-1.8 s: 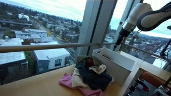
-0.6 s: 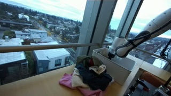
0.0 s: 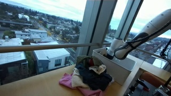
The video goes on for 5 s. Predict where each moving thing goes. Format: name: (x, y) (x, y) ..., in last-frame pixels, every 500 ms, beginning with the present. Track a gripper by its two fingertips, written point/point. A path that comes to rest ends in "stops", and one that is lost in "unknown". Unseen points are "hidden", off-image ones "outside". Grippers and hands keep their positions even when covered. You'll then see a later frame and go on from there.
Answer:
brown plush animal: (107, 61) (107, 61) (107, 61) (107, 61) (107, 61) (107, 61) (107, 62) (109, 60) (108, 58) (106, 56) (103, 54)
gripper: (106, 65)/(105, 66) (105, 65)/(105, 65) (104, 57)/(104, 57) (110, 43)/(109, 44) (111, 52)/(109, 55) (108, 57)/(105, 61) (107, 62)/(104, 64) (107, 63)/(107, 63) (112, 52)/(112, 52) (110, 40)/(110, 40) (100, 49)/(100, 49)

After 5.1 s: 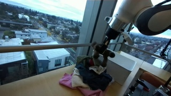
brown plush animal: (103, 53) (99, 64) (98, 66) (98, 63) (98, 66) (98, 67) (98, 67) (96, 68) (93, 68) (92, 68) (94, 62)
green, red and cream plush toy: (92, 64) (90, 65) (90, 65) (90, 64) (89, 65) (89, 65) (89, 66) (88, 66) (86, 67) (85, 66) (86, 65)
gripper: (100, 51)/(100, 51) (98, 64)/(97, 65) (99, 61)/(98, 66) (102, 50)/(100, 57) (103, 47)/(101, 52) (102, 52)/(100, 57) (102, 58)/(101, 64) (99, 66)/(98, 71) (93, 71)/(92, 77) (95, 68)/(93, 73) (99, 60)/(98, 62)

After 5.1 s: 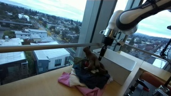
brown plush animal: (95, 62) (90, 84) (91, 91) (92, 95) stops
green, red and cream plush toy: (86, 65) (88, 65) (88, 65) (88, 65) (88, 65) (88, 66) (90, 67) (91, 65) (95, 51) (108, 37) (114, 40)
gripper: (100, 59)/(99, 60) (103, 59)/(102, 59) (102, 67)/(103, 71) (100, 65)/(103, 72) (93, 57)/(97, 65) (89, 55)/(91, 63) (90, 63)/(92, 71) (91, 68)/(93, 73) (96, 55)/(96, 55) (109, 38)/(109, 38) (117, 44)/(117, 45)

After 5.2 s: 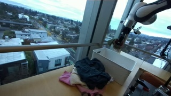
dark navy garment: (92, 73) (92, 73) (92, 73) (92, 73) (92, 73) (93, 72) (96, 64) (99, 56) (104, 41) (117, 28) (124, 37)
cream knitted cloth: (77, 78) (77, 78) (77, 78) (77, 78) (77, 78) (78, 77) (82, 70) (86, 64) (92, 47) (106, 31) (114, 39)
beige and peach garment: (90, 76) (90, 76) (90, 76) (90, 76) (90, 76) (90, 76) (90, 75) (90, 73) (90, 72) stops
gripper: (117, 44)/(117, 45) (117, 39)/(117, 43) (113, 45)/(115, 51) (106, 55)/(108, 63) (97, 63)/(98, 71) (94, 77)/(96, 87) (96, 79)/(97, 85) (101, 64)/(101, 65) (106, 39)/(106, 39) (123, 19)/(123, 19) (129, 32)/(129, 32)

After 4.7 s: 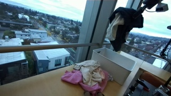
dark navy garment: (125, 25) (124, 44) (120, 53) (112, 61) stops
cream knitted cloth: (114, 27) (114, 46) (112, 53) hidden hidden hidden hidden hidden hidden hidden hidden
gripper: (129, 21)/(129, 21) (127, 41)/(127, 41) (126, 42)/(125, 43) (122, 39)/(123, 41) (112, 44)/(114, 49) (98, 46)/(98, 51) (92, 59)/(91, 64) (94, 65)/(94, 70) (97, 69)/(96, 75) (96, 71)/(95, 75) (95, 73)/(95, 75)

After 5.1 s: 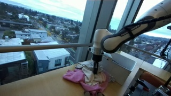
beige and peach garment: (92, 73) (92, 71) (97, 57) (105, 38) (118, 23) (118, 39) (115, 56) (114, 61) stops
gripper: (95, 74)/(95, 74) (95, 69)/(95, 69) (100, 46)/(100, 46) (111, 23)/(111, 23) (124, 7)/(124, 7) (123, 25)/(123, 25) (120, 35)/(120, 35) (115, 31)/(116, 32) (102, 42)/(104, 46) (95, 60)/(98, 68) (91, 63)/(94, 70)

